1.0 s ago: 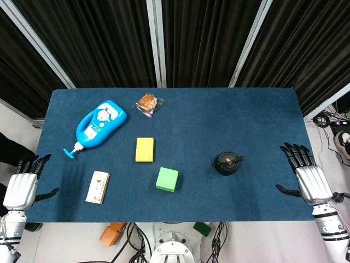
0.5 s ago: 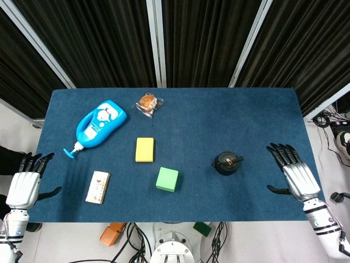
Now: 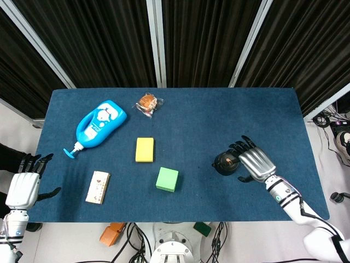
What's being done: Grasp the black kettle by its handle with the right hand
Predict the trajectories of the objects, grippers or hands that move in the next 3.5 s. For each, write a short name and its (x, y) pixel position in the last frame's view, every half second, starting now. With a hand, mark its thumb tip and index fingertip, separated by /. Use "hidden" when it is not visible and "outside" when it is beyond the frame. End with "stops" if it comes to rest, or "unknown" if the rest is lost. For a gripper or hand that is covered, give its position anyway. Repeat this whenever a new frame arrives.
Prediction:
black kettle: (226, 163) (226, 163) (226, 163) (226, 163) (226, 165) (230, 166) (234, 168) (235, 166)
right robot hand: (238, 178)/(227, 152) (231, 177)/(220, 157) (232, 178)/(223, 160) (232, 181)/(224, 162) (218, 181)/(224, 165) (214, 174)/(227, 164) (226, 168)/(234, 162) (225, 163)/(234, 162)

